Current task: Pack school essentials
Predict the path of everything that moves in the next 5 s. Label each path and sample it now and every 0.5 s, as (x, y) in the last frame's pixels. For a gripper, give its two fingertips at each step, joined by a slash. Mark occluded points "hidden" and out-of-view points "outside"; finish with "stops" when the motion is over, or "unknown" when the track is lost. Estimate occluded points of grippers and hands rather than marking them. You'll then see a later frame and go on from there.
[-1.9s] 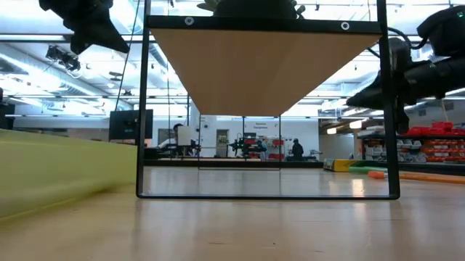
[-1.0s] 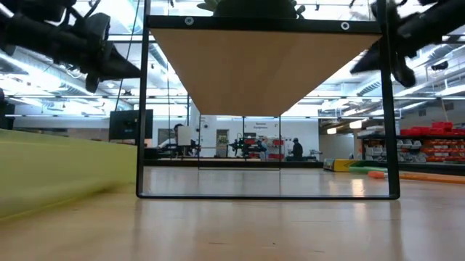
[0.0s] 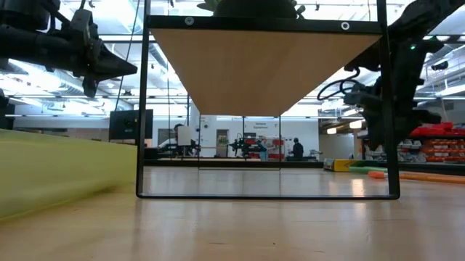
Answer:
green-handled scissors: (372, 170) (372, 170) (372, 170) (372, 170) (369, 166) (368, 155) (321, 95) hidden hidden hidden hidden
robot's left gripper: (136, 71)/(137, 70) (136, 72)/(137, 69) (136, 72)/(137, 70) (136, 72)/(137, 70) (136, 71)/(137, 70) (137, 69)/(138, 63) (144, 56)/(144, 45) (162, 37)/(161, 26) (200, 29)/(201, 16) (235, 11)/outside outside
robot's right gripper: (372, 150)/(385, 153) (366, 163)/(379, 165) (361, 167)/(373, 168) (360, 173)/(371, 173) (362, 172)/(370, 172) (355, 154)/(362, 155) (315, 95)/(320, 98) (288, 44)/(292, 49) (263, 14)/(266, 20) outside outside

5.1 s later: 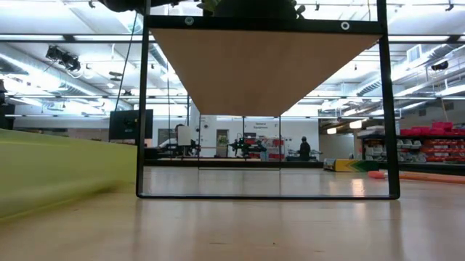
green-handled scissors: hidden hidden hidden hidden hidden hidden hidden hidden hidden (40, 20) (33, 41)
robot's left gripper: outside outside outside outside outside outside outside outside (97, 6)/outside (59, 43)/(27, 24) (58, 47)/(8, 44)

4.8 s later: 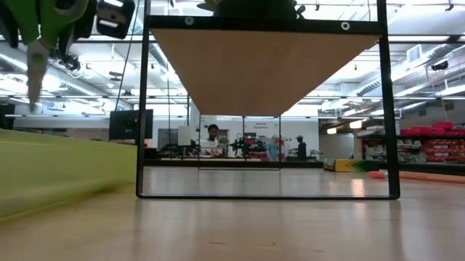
green-handled scissors: (41, 33) (20, 54) (11, 116) (16, 160) (23, 189) (25, 199) stops
robot's left gripper: (63, 51)/(21, 44) (47, 76)/outside (37, 132)/outside (45, 173)/(5, 184) (76, 174)/(32, 189) (85, 150)/(22, 171) (75, 86)/(20, 92) (68, 63)/(24, 50) (87, 77)/(74, 66) (94, 81)/(93, 81) (106, 84)/(105, 84)
robot's right gripper: outside outside outside outside outside outside outside/(309, 6) (312, 42)/(318, 52) (330, 86)/(334, 92) (342, 105)/(347, 110) (346, 127)/(351, 130)

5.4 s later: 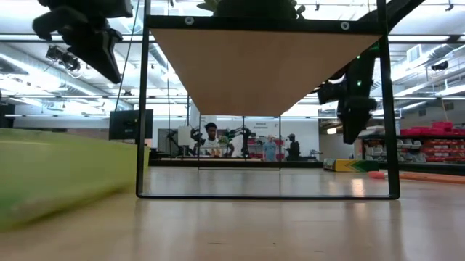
yellow and green crayon box: (351, 165) (351, 165) (351, 165) (351, 165) (352, 165) (353, 165) (352, 165) (336, 137) (327, 120) hidden hidden
robot's left gripper: (118, 81)/(118, 81) (120, 82)/(119, 82) (120, 82)/(119, 82) (117, 83)/(117, 83) (117, 83)/(117, 83) (124, 80)/(123, 80) (140, 69)/(139, 67) (145, 61)/(145, 58) (176, 44)/(181, 36) (205, 37)/(211, 24) (207, 31)/(216, 10)
robot's right gripper: (348, 143)/(345, 143) (352, 153)/(344, 149) (357, 159)/(344, 157) (347, 157)/(338, 157) (353, 164)/(342, 165) (353, 169)/(345, 168) (352, 168)/(345, 168) (336, 152)/(334, 153) (309, 99)/(314, 102) (281, 44)/(286, 53) (259, 25)/(264, 36)

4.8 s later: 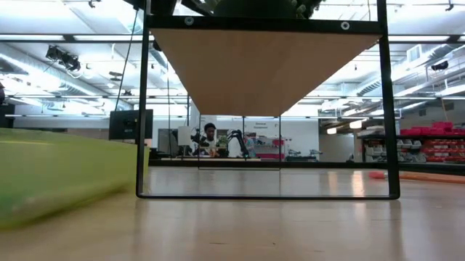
robot's left gripper: (207, 33)/(214, 17) (207, 32)/(217, 6) (213, 37)/(222, 11) (213, 40)/(223, 16) (213, 39)/(222, 15) (219, 41)/(227, 20) (222, 40)/(227, 25) (222, 39)/(226, 28) (222, 40)/(225, 32) (216, 42)/(219, 34) (198, 32)/(201, 23)
robot's right gripper: (269, 30)/(273, 40) (249, 31)/(253, 40) (241, 38)/(245, 48) (247, 40)/(250, 48) (234, 31)/(237, 41) (229, 33)/(233, 43) (231, 34)/(234, 43) (231, 34)/(233, 43) (230, 31)/(233, 43) (240, 5)/(243, 21) outside/(272, 1)

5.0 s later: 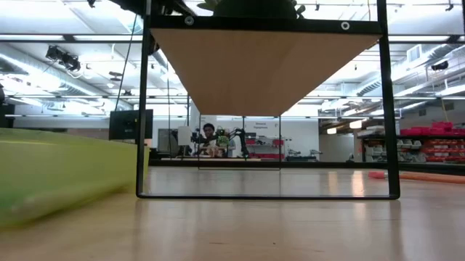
yellow and green crayon box: hidden (166, 7) hidden hidden hidden (48, 59) (44, 60) (40, 61) (34, 67) (26, 80) (18, 93)
robot's left gripper: (198, 32)/(201, 23) (166, 18)/(167, 8) (134, 0)/outside outside (65, 30)/(59, 11) (58, 51)/(50, 33) (65, 50)/(58, 32) (65, 50)/(58, 32) (49, 66)/(39, 47) (32, 82)/(18, 60) outside
robot's right gripper: outside/(272, 1) outside/(293, 5) outside/(294, 7) outside/(293, 7) outside/(293, 7) outside/(292, 6) outside/(292, 6) outside/(292, 6) outside/(291, 6) stops

